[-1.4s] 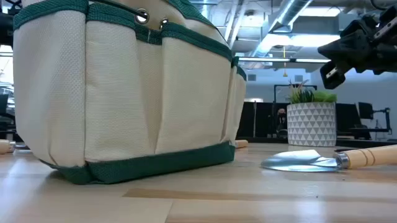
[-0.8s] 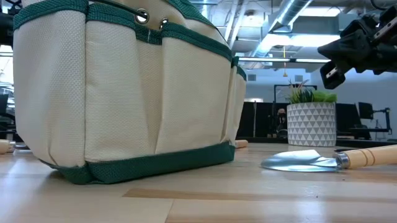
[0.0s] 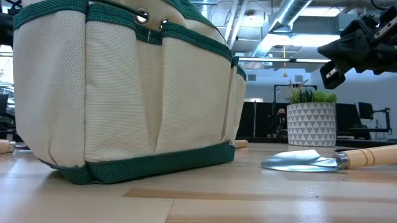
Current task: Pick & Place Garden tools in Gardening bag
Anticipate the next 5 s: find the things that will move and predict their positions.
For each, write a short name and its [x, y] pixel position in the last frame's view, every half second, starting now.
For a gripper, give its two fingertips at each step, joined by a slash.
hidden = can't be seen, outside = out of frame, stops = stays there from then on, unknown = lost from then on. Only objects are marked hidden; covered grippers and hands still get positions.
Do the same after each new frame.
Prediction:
robot's left gripper: [102, 37]/[102, 37] [102, 36]/[102, 36] [102, 15]/[102, 15] outside outside outside outside [185, 28]/[196, 14] [185, 67]/[197, 58] [171, 93]/[184, 89] [164, 108]/[179, 105]

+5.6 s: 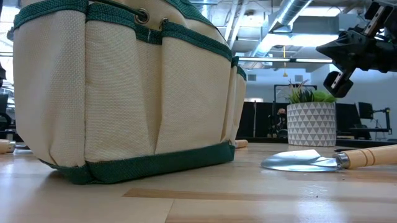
robot's left gripper: [167, 84]/[181, 79] [154, 96]/[173, 93] [151, 110]/[173, 109] [152, 130]/[176, 128] [163, 121]/[170, 120] [175, 22]/[176, 20] outside outside outside [149, 15]/[155, 9] [144, 25]/outside

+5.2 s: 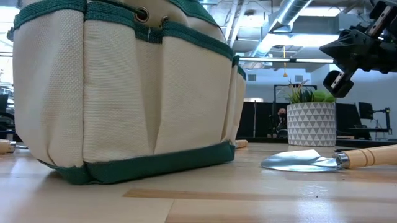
robot's left gripper: [136, 23]/outside [139, 24]/outside [140, 22]/outside outside outside [94, 2]/outside [83, 20]/outside [83, 23]/[91, 2] [82, 23]/[91, 2] [84, 23]/[92, 3] [86, 23]/[95, 4]
robot's right gripper: [319, 50]/[319, 50] [319, 50]/[319, 50] [319, 50]/[319, 50] [319, 50]/[319, 50] [319, 13]/[319, 13] [285, 5]/[285, 5] [294, 62]/[294, 62] [379, 100]/[376, 103] outside outside outside

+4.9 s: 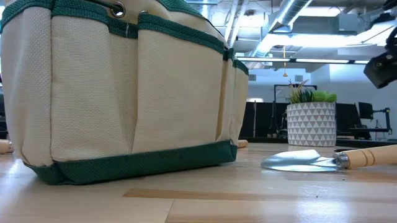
robot's left gripper: [86, 23]/[95, 4] [87, 22]/[96, 3] [88, 22]/[97, 2] [86, 16]/outside [80, 31]/[85, 11] [78, 46]/[80, 39] [85, 45]/[85, 45] [89, 63]/[89, 63] [90, 63]/[90, 63] [90, 66]/[90, 66] [91, 67]/[91, 67]

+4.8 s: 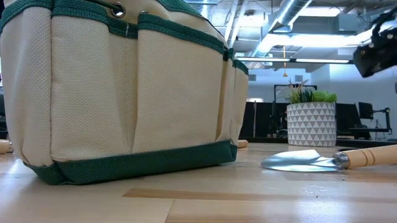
green-handled pruning shears: [388, 151] [388, 151] [388, 151] [389, 151] [391, 151] [391, 151] [393, 151] [393, 150] [394, 142] [385, 92] [354, 48]
robot's left gripper: [91, 67]/[91, 67] [91, 67]/[91, 67] [91, 66]/[91, 65] [92, 64]/[92, 64] [93, 63]/[93, 63] [93, 62]/[93, 62] [93, 61]/[93, 61] [94, 60]/[94, 60] stops

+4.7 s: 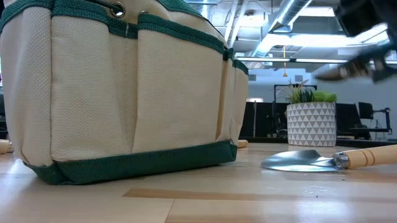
beige and green canvas gardening bag: [122, 85] [122, 85] [122, 85] [122, 85] [120, 84] [118, 84] [105, 82] [109, 84] [107, 84] [109, 84] [104, 84]
green-handled pruning shears: [378, 61] [333, 38] [288, 15] [259, 4] [257, 11] [254, 17] [252, 27] [245, 38] [236, 41] [231, 46] [218, 51]
robot's left gripper: [95, 58]/[95, 58] [95, 57]/[95, 57] [96, 56]/[96, 55] [96, 54]/[96, 54] [97, 53]/[97, 53] [97, 52]/[97, 52] [98, 50]/[98, 50] [98, 49]/[98, 49] [98, 48]/[98, 48] stops
robot's right gripper: outside outside outside outside outside outside outside outside/[247, 0] outside outside/[227, 1] outside

